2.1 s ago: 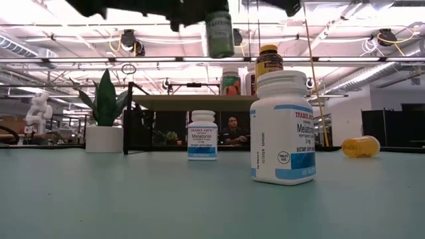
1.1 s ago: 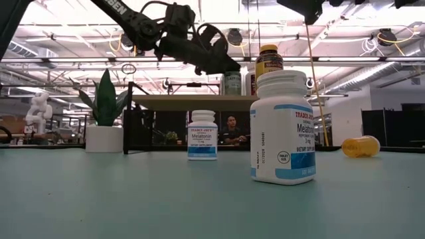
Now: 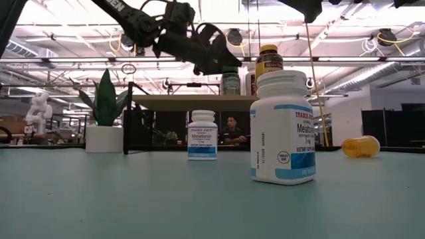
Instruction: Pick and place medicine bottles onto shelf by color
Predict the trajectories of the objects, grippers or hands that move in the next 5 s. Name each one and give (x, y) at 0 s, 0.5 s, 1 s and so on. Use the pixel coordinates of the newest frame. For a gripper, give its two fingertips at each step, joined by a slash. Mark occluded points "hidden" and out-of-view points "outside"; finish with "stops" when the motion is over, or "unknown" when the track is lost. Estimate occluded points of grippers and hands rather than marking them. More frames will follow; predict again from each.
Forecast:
robot's left gripper: (231, 71)/(242, 64) (224, 42)/(233, 36) (225, 85)/(232, 85) (229, 83)/(237, 81) (227, 79)/(236, 76) (241, 37)/(250, 32) (247, 71)/(249, 71) (249, 84)/(250, 83) (244, 85)/(244, 85) (240, 88)/(241, 88) (223, 68)/(227, 66)

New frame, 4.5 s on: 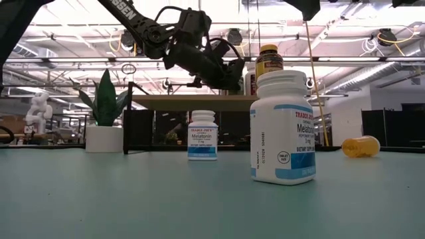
white and blue melatonin bottle: (203, 135) (203, 135) (203, 135) (201, 135) (200, 135) (200, 135) (211, 110) (229, 66) (233, 68) (233, 74) (233, 78)
robot's left gripper: (240, 88)/(241, 88) (223, 68)/(227, 66) (212, 91)/(215, 89) (201, 117)/(204, 118) (204, 123)/(204, 123) (209, 127)/(209, 128) (216, 110)/(217, 109) (235, 52)/(239, 49) (234, 63)/(239, 60) (236, 69)/(242, 67) (237, 70)/(242, 68)

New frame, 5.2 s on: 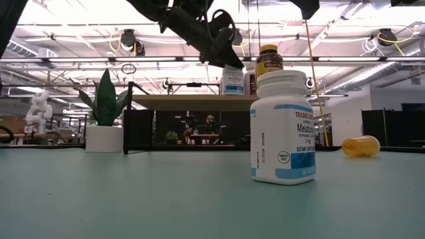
robot's left gripper: (237, 69)/(243, 68) (240, 62)/(246, 60) (239, 43)/(245, 43) (219, 52)/(227, 52) (214, 82)/(222, 82) (218, 86)/(226, 86) (217, 84)/(226, 83) (216, 75)/(224, 74) (226, 83)/(233, 84) stops

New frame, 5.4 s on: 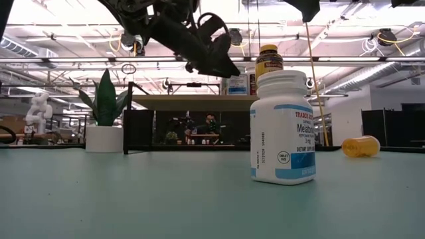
robot's left gripper: (231, 76)/(239, 74) (244, 66)/(248, 64) (247, 69)/(249, 66) (244, 70)/(248, 68) (240, 74)/(244, 71) (244, 71)/(245, 65) (268, 1)/outside (311, 10)/outside (294, 53)/(334, 35) (275, 88)/(323, 72) (289, 62)/(334, 38)

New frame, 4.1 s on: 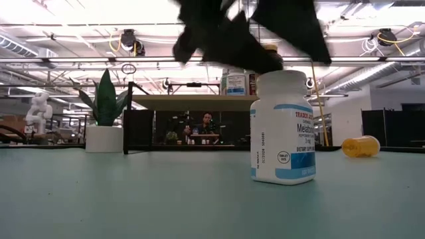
white and blue melatonin bottle: (283, 128) (285, 128) (287, 127) (290, 127) (264, 105) (236, 78) (205, 42) (203, 70) (204, 86) stops
robot's left gripper: (287, 70)/(326, 55) (278, 86)/(326, 69) (287, 58)/(333, 32) (264, 90)/(321, 62) (275, 104)/(306, 94) (237, 65)/(249, 61) (208, 36)/(212, 34) (210, 64)/(211, 62) (208, 84)/(209, 82) (209, 81)/(209, 80) (209, 80)/(209, 78)
robot's right gripper: outside outside outside outside outside outside outside outside outside outside/(268, 0) (270, 6)/(261, 19)

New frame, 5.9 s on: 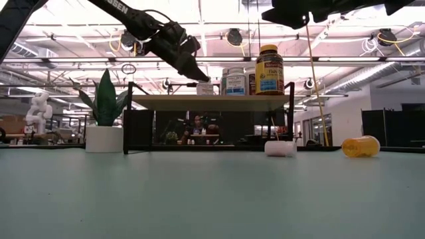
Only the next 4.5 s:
robot's left gripper: (209, 82)/(209, 81) (209, 84)/(209, 83) (211, 77)/(211, 77) (210, 54)/(211, 54) (213, 40)/(212, 39) (224, 48)/(221, 39) (235, 49)/(233, 41) (269, 29)/(267, 20) (300, 1)/outside (299, 11)/outside
robot's right gripper: (271, 3)/(261, 17) (272, 7)/(262, 21) (272, 7)/(262, 21) (273, 8)/(263, 22) (273, 10)/(263, 23) (274, 14)/(264, 29) (272, 8)/(264, 30) (280, 26)/(276, 44) (314, 44)/(306, 68) (314, 46)/(306, 71)

